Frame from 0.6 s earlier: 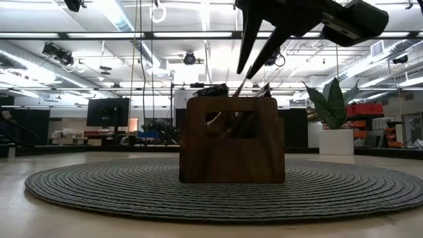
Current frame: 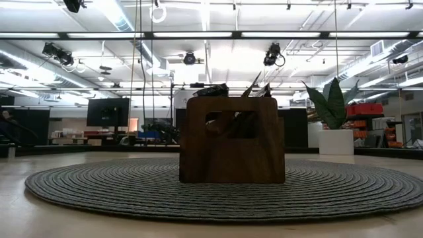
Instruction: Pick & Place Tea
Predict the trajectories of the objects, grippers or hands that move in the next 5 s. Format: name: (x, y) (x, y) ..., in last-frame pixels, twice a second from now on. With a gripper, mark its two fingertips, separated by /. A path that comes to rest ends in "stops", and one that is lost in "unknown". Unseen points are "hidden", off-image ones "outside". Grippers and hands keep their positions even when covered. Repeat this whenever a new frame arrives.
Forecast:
robot's left gripper: outside outside (105, 19)/(105, 19) (106, 37)/(106, 37) (118, 37)/(118, 37) (130, 41)/(130, 41) (119, 29)/(119, 29) (106, 21)/(106, 21) (106, 30)/(106, 30) (107, 49)/(107, 49) (114, 60)/(114, 60)
robot's right gripper: (224, 3)/(231, 10) outside outside (253, 11)/(253, 11) (282, 29)/(282, 29) (292, 41)/(292, 41) (309, 51)/(309, 51) (323, 48)/(323, 48) (333, 54)/(333, 54) (331, 60)/(331, 60) (331, 60)/(331, 60)

